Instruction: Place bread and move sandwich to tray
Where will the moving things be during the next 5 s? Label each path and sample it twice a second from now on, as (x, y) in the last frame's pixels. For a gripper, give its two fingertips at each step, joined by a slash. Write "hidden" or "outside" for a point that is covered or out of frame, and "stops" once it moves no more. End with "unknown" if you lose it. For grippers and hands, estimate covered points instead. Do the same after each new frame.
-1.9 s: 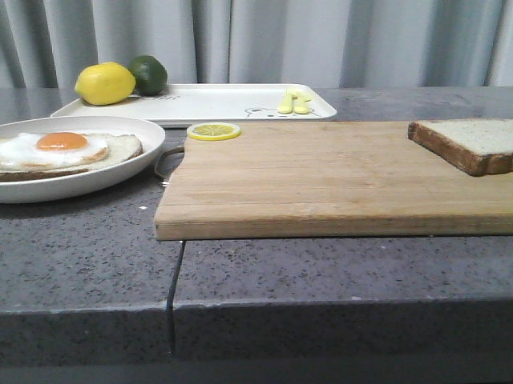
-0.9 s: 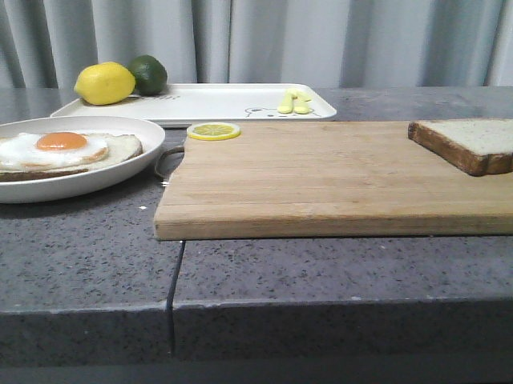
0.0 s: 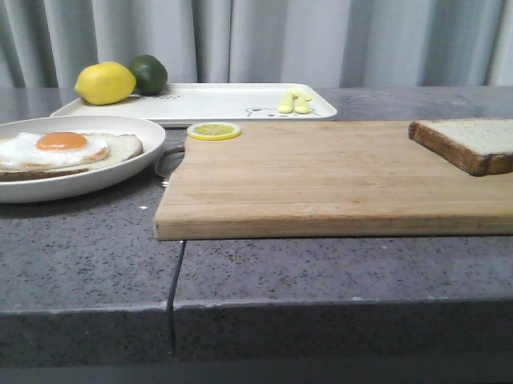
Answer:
plain bread slice: (476, 144) (476, 144) (472, 110) (469, 75) (400, 40) (230, 2) (124, 30) (40, 85) (47, 106) (56, 115) (66, 124)
robot's right gripper: outside outside outside outside outside outside outside (75, 44)/(88, 59) (94, 74)/(107, 87) (97, 93)/(115, 109) (96, 84)/(143, 118)

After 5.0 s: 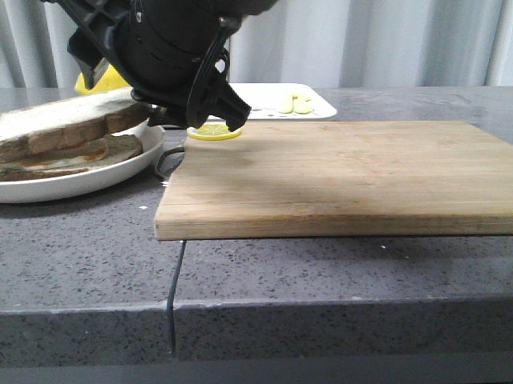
robot's right gripper: (96, 84)/(144, 118) (114, 84)/(169, 117) outside outside outside outside outside outside outside stops

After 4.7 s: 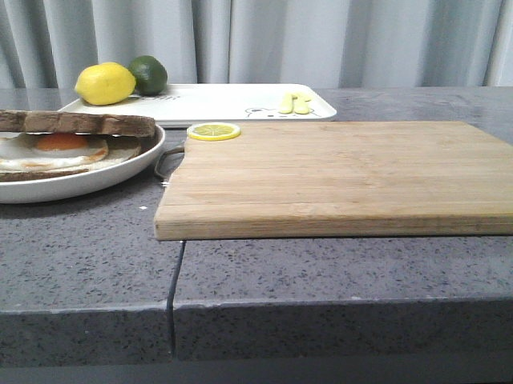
plain bread slice: (72, 123) (72, 123) (72, 123) (72, 123) (72, 123) (72, 123) (72, 123) (72, 123) (68, 124) (74, 116) (82, 80)
round white plate: (56, 159) (56, 159) (56, 159) (56, 159) (56, 159) (56, 159) (56, 159) (56, 159) (53, 160) (59, 154) (70, 118)
fried egg: (53, 150) (53, 150) (53, 150) (53, 150) (53, 150) (53, 150) (53, 150) (53, 150) (49, 151) (55, 143) (65, 108)
sandwich base bread slice: (59, 160) (59, 160) (59, 160) (59, 160) (59, 160) (59, 160) (59, 160) (59, 160) (56, 161) (62, 153) (72, 118)

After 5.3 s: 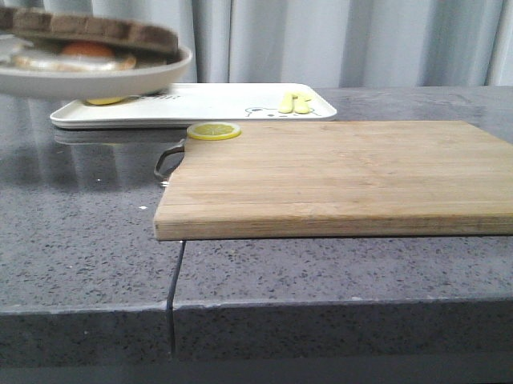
plain bread slice: (90, 30) (125, 6) (178, 19) (186, 52) (187, 65) (189, 71) (193, 75) (194, 75) (196, 80) stops
round white plate: (80, 68) (115, 37) (171, 49) (180, 78) (181, 89) (184, 94) (188, 98) stops
fried egg: (76, 58) (117, 26) (171, 40) (180, 71) (181, 82) (183, 87) (187, 92) (188, 92) stops
sandwich base bread slice: (83, 67) (121, 34) (176, 46) (184, 77) (185, 88) (187, 93) (191, 97) (192, 97) (193, 101) stops
robot's left gripper: outside (43, 41)/(44, 40) (111, 53)/(112, 52) (125, 85)/(126, 84) (127, 98)/(127, 98) (126, 100)/(127, 99) (133, 104)/(134, 103) (135, 106)/(136, 105) (132, 107)/(141, 99) (120, 114)/(141, 96) (88, 45)/(110, 27)

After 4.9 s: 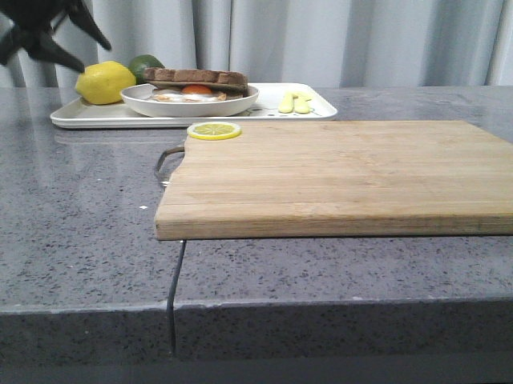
robot's left gripper: (94, 71)/(115, 52) outside outside outside outside outside outside outside outside outside outside

